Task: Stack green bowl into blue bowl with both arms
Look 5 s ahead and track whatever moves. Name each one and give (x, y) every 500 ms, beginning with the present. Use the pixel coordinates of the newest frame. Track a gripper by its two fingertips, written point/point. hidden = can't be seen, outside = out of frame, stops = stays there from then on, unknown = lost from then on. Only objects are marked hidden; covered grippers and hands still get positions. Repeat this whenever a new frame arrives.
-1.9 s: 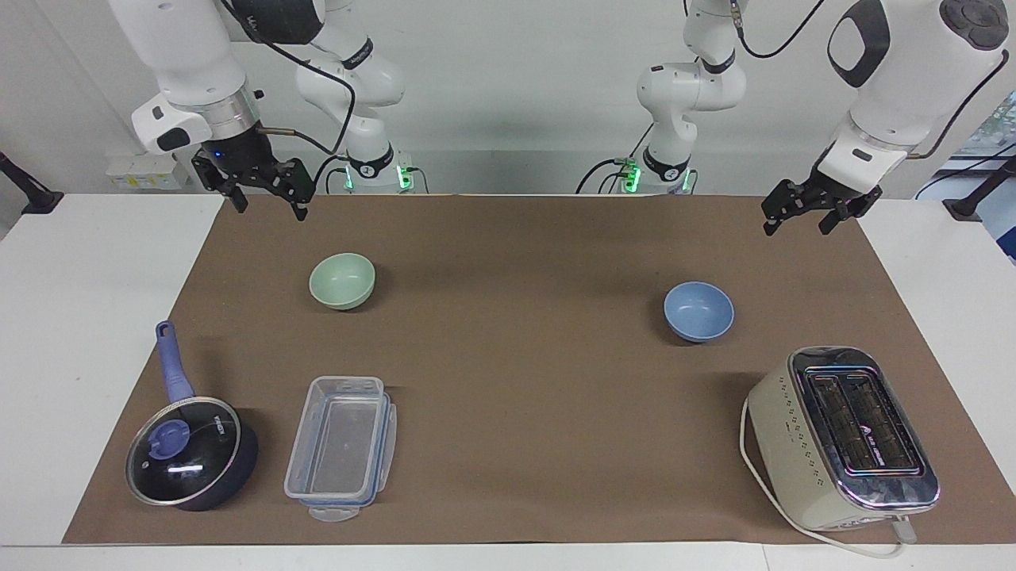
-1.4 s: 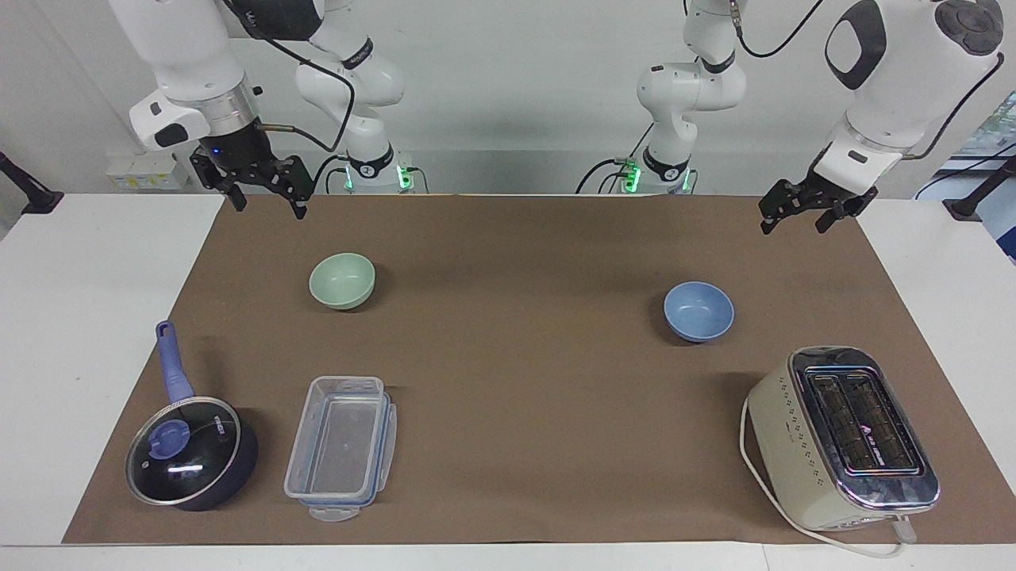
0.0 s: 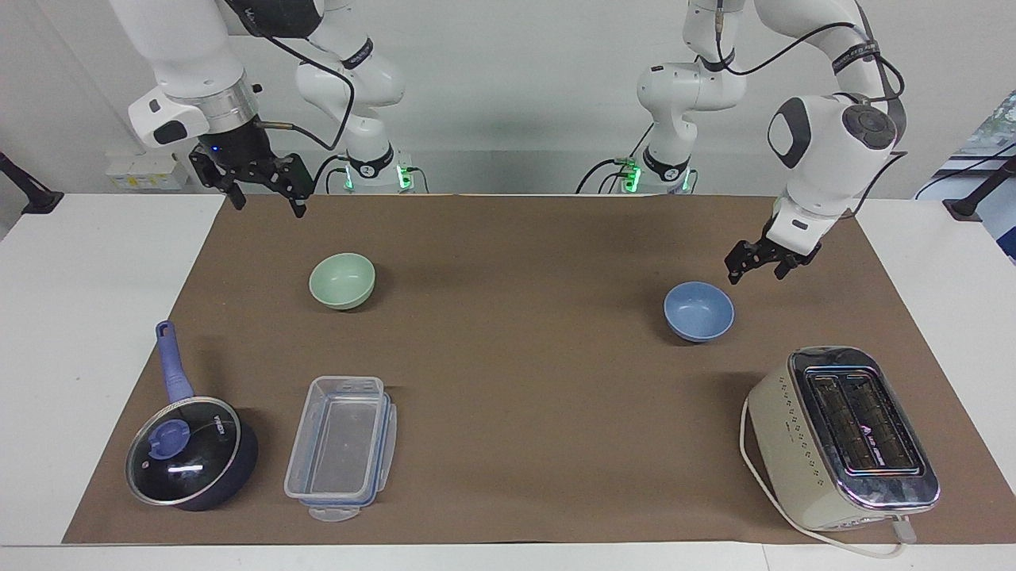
blue bowl: (698, 311) (698, 311) (698, 311) (697, 311) (696, 313) (705, 314) (714, 296) (689, 289) (628, 280) (576, 280) (548, 279)
robot's left gripper: (736, 280)/(778, 275) (725, 303)/(764, 296) (706, 310)/(745, 303) (706, 317)/(738, 310) (721, 316)/(723, 316) (731, 314)/(733, 314) (744, 295)/(746, 294) (720, 290)/(722, 290) (657, 284)/(660, 283) (594, 287)/(596, 287) (576, 287)/(578, 287)

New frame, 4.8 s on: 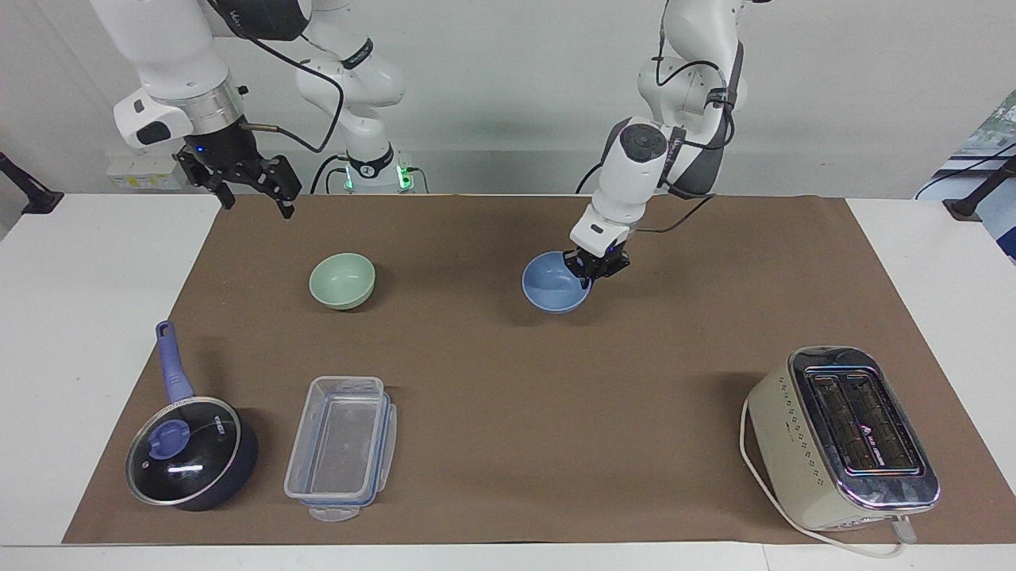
green bowl: (341, 281) (341, 281) (341, 281) (341, 281) (341, 281) (341, 281) (342, 281) (350, 278) (404, 265) (465, 252) (524, 253)
robot's left gripper: (585, 287)/(588, 287) (566, 281)/(568, 281) (555, 283)/(586, 283) (597, 300)/(639, 299) (675, 308)/(718, 306) (731, 298)/(777, 298) (759, 282)/(807, 281) (780, 248)/(832, 246) (791, 221)/(845, 220) stops
robot's right gripper: (232, 205)/(287, 214) (235, 208)/(289, 216) (234, 216)/(288, 224) (234, 237)/(283, 242) (274, 262)/(315, 266) (289, 270)/(326, 274) (303, 277)/(324, 279) (321, 277)/(323, 277) (369, 266)/(371, 265) (432, 253)/(434, 253) (494, 253)/(496, 253)

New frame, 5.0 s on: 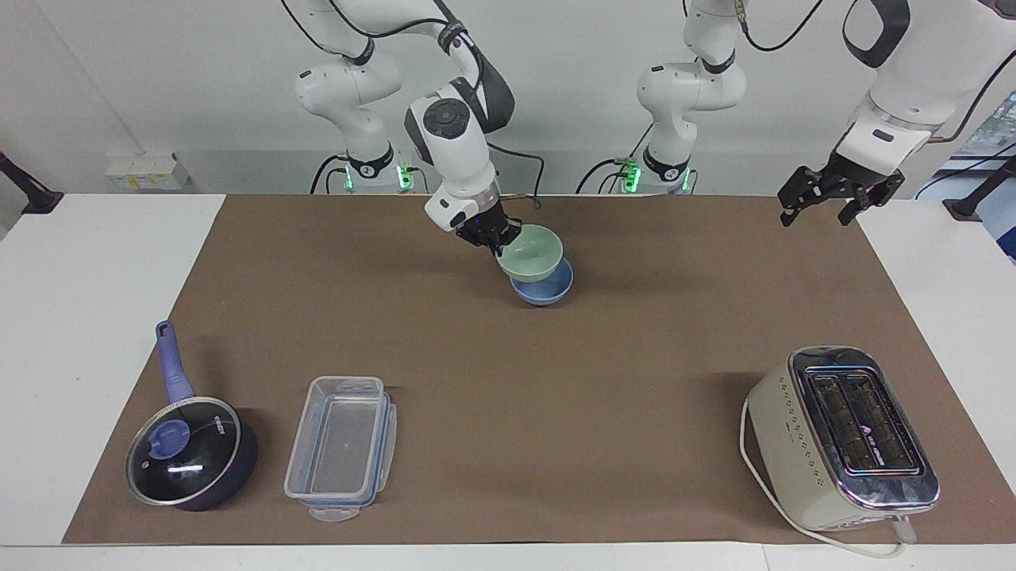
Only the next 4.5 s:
green bowl: (529, 254) (538, 259) (541, 265) stops
robot's right gripper: (496, 253)/(498, 253) (507, 259)/(509, 259) (510, 266)/(512, 266) (510, 268)/(518, 268) (501, 263)/(524, 263) (406, 256)/(450, 256) (303, 238)/(355, 243) (247, 208)/(303, 216) stops

